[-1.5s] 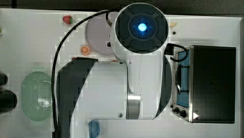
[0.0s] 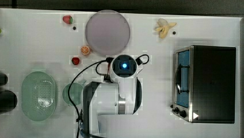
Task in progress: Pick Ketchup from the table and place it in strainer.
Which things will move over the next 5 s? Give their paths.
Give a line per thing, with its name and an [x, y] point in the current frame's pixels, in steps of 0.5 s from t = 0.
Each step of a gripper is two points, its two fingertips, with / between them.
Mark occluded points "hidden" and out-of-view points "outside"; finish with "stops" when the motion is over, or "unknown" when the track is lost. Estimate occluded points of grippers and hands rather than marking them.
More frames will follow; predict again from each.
red ketchup bottle: [115, 79] [115, 79] [115, 79] [114, 77] [102, 70] [90, 64] [61, 79] [41, 95] [41, 101] hidden hidden
gripper: [129, 82]/[111, 81] [129, 77]/[112, 78] [126, 80]/[111, 81] [124, 81]/[113, 81] [123, 75]/[111, 76] [105, 68]/[89, 68] [63, 83]/[48, 83] [39, 97]/[23, 96] [46, 97]/[28, 94] [64, 93]/[46, 87] [94, 78]/[72, 59]

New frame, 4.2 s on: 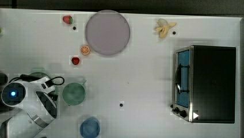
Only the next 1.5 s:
gripper: [53, 96]/[35, 93] [73, 87]/[53, 76] [125, 79]/[107, 57] [163, 88]/[150, 63]

